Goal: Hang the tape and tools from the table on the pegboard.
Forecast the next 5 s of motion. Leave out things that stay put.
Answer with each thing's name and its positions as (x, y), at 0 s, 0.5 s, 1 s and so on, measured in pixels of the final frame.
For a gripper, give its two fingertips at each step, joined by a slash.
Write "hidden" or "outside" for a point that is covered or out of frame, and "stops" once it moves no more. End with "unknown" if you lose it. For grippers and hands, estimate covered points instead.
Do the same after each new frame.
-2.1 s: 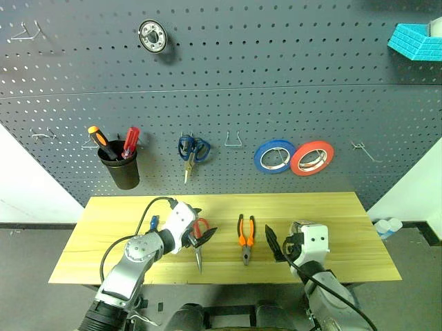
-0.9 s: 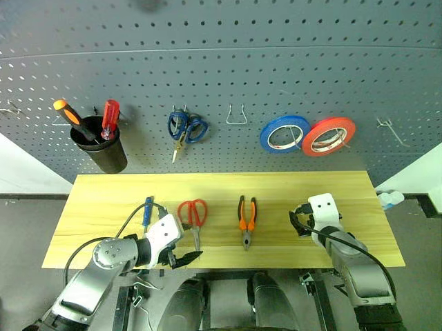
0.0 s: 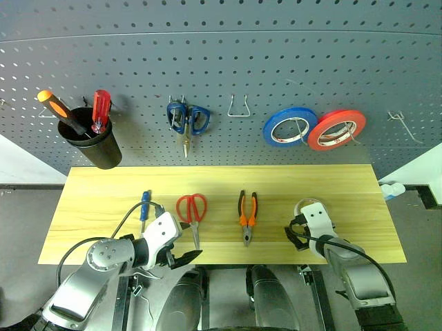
white tape roll: (311, 211) (310, 211) (307, 210) (309, 213) (319, 221) (330, 221) (332, 216) (346, 209) (377, 193) (410, 167) (403, 159)
left gripper: (191, 224)/(203, 250) (194, 229)/(206, 255) (194, 230)/(206, 256) (195, 224)/(207, 250) (198, 210)/(212, 234) (203, 201)/(216, 224) (209, 199)/(222, 224) (218, 201)/(229, 230) (221, 199)/(231, 229) stops
right gripper: (285, 227)/(314, 222) (282, 221)/(309, 217) (291, 214)/(300, 213) (294, 216)/(301, 214) (303, 224)/(310, 222) (316, 225)/(322, 223) (316, 221)/(323, 219) (328, 213)/(335, 211) (355, 195)/(363, 194) (382, 165)/(392, 165) (377, 158)/(387, 158)

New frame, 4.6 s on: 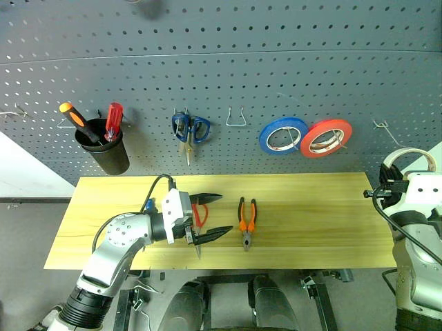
white tape roll: (410, 165) (402, 158) (394, 151) (387, 144) (386, 140) (384, 138) (378, 137) (377, 136) (379, 136) (384, 133) (387, 130)
left gripper: (222, 196)/(233, 226) (222, 197)/(232, 227) (221, 198)/(231, 229) (221, 197)/(231, 229) (222, 193)/(234, 225) (222, 192)/(234, 224) (223, 192)/(235, 225) (216, 203)/(228, 233) (203, 215)/(217, 243) (190, 223)/(206, 248) (187, 226)/(205, 250)
right gripper: (382, 163)/(392, 163) (375, 157)/(385, 157) (369, 150)/(378, 150) (363, 144)/(372, 144) (362, 141)/(371, 141) (361, 139)/(370, 139) (353, 143)/(377, 141) (331, 173)/(357, 170) (293, 198)/(316, 195) (248, 202)/(272, 197) (232, 204)/(259, 201)

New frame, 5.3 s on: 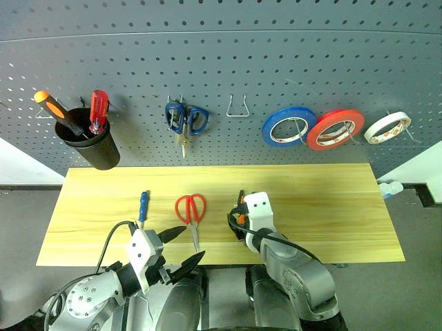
white tape roll: (387, 128) (388, 128) (389, 126) (390, 126) (390, 124) (388, 122) (389, 120) (392, 118) (394, 117) (396, 115) (398, 114)
orange and black pliers: (247, 217) (247, 217) (247, 217) (247, 216) (246, 215) (245, 215) (244, 214) (244, 213) (244, 212) stops
left gripper: (187, 227)/(205, 251) (188, 228)/(207, 252) (190, 228)/(209, 253) (190, 230)/(209, 254) (190, 231)/(209, 256) (190, 232)/(210, 258) (190, 235)/(210, 261) (191, 240)/(211, 267) (192, 245)/(211, 273) stops
right gripper: (229, 214)/(257, 210) (222, 210)/(253, 208) (222, 214)/(256, 210) (221, 210)/(256, 206) (227, 213)/(256, 210) (231, 217)/(256, 214) (234, 220)/(254, 218) (236, 225)/(253, 223) (238, 229)/(251, 228) (238, 226)/(250, 224) (238, 224)/(249, 222)

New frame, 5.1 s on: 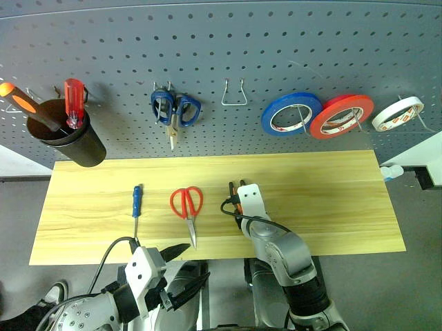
white tape roll: (398, 114) (398, 114) (395, 116) (388, 120) (380, 126) (376, 129) (374, 129) (373, 128) stops
orange and black pliers: (242, 210) (236, 205) (247, 205) (258, 201) (248, 177) (235, 136) (230, 106) (232, 85) (229, 81) (226, 83) (230, 70)
left gripper: (191, 244)/(211, 272) (192, 234)/(210, 261) (186, 224)/(204, 249) (178, 215)/(196, 239) (181, 210)/(199, 234) (181, 206)/(200, 229) (180, 202)/(200, 224) (180, 201)/(200, 223) (180, 196)/(200, 216) (172, 188)/(193, 209) (152, 183)/(178, 203)
right gripper: (238, 223)/(249, 221) (233, 219)/(246, 216) (242, 217)/(256, 212) (251, 210)/(267, 203) (239, 190)/(258, 178) (224, 152)/(248, 139) (217, 121)/(243, 111) (218, 99)/(245, 91) (215, 94)/(241, 86) (213, 95)/(238, 87) (216, 84)/(243, 75)

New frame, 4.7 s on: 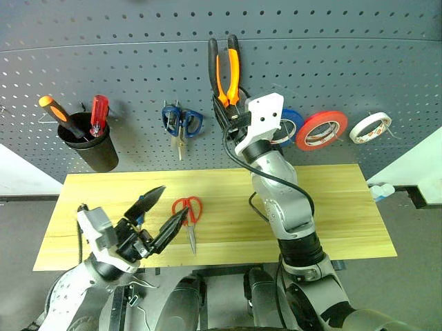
white tape roll: (370, 128) (370, 128) (370, 128) (371, 128) (376, 130) (378, 130) (378, 130) stops
orange and black pliers: (226, 83) (233, 61) (233, 48) (231, 58) (233, 61) (232, 62) (231, 63) (232, 64) (234, 65) (236, 66) (241, 78)
left gripper: (166, 186)/(189, 207) (143, 181)/(171, 201) (138, 180)/(168, 197) (138, 180)/(169, 197) (139, 181)/(170, 199) (137, 182)/(168, 200) (137, 182)/(168, 201) (138, 183)/(170, 202) (141, 183)/(172, 202) (144, 183)/(175, 203) (146, 183)/(176, 203)
right gripper: (213, 95)/(238, 87) (219, 76)/(247, 67) (217, 62)/(247, 55) (215, 69)/(244, 65) (216, 71)/(244, 68) (215, 71)/(243, 69) (215, 71)/(243, 69) (216, 73)/(244, 71) (217, 74)/(246, 71) (219, 76)/(248, 72) (224, 82)/(254, 78)

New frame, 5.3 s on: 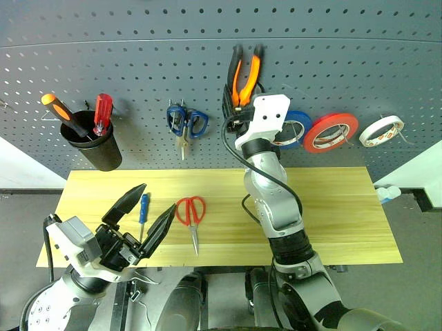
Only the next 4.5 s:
orange and black pliers: (242, 87) (244, 103) (249, 106) stops
left gripper: (146, 183)/(176, 203) (148, 184)/(178, 204) (153, 186)/(182, 207) (158, 184)/(187, 206) (163, 196)/(189, 213) (160, 218)/(181, 226) (154, 199)/(180, 205) (155, 210)/(183, 214) (164, 222)/(193, 226) (173, 227)/(202, 230)
right gripper: (225, 85)/(257, 81) (221, 85)/(262, 80) (232, 98)/(272, 92) (246, 127)/(285, 118) (252, 171)/(284, 156) (253, 210)/(278, 187) (249, 203)/(275, 181) (245, 202)/(270, 179) (240, 202)/(265, 179) (239, 202)/(264, 180)

